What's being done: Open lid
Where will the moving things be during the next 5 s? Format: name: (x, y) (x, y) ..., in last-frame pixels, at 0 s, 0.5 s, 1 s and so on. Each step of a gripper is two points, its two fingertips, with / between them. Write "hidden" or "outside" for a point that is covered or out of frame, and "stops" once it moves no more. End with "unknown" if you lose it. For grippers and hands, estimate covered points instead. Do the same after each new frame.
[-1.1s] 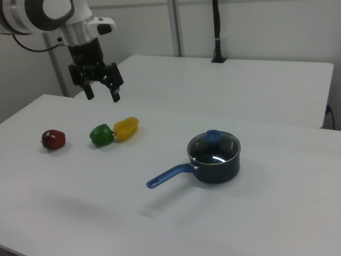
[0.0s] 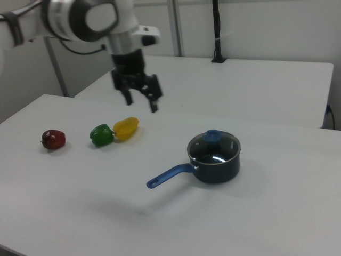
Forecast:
glass lid with blue knob: (214, 147) (214, 147) (214, 147) (214, 147) (214, 147) (214, 147) (214, 147) (214, 147) (217, 143) (221, 137) (252, 179)
gripper: (159, 111)/(137, 105) (209, 126)/(185, 120) (229, 139)/(206, 132) (229, 141)/(207, 133) (227, 140)/(206, 131) (226, 144)/(206, 136) (227, 140)/(207, 133) (225, 140)/(208, 134) (224, 137)/(210, 132) (227, 124)/(212, 119) (265, 168)/(248, 160)

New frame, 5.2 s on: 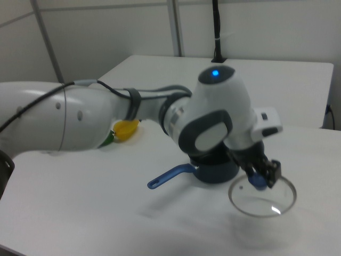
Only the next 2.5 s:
glass lid with blue knob: (262, 195) (263, 211) (264, 218) stops
gripper: (274, 185)/(256, 177) (277, 208)/(260, 200) (280, 212)/(253, 198) (272, 176)/(245, 165) (209, 125)/(186, 118) (141, 108)/(119, 104)

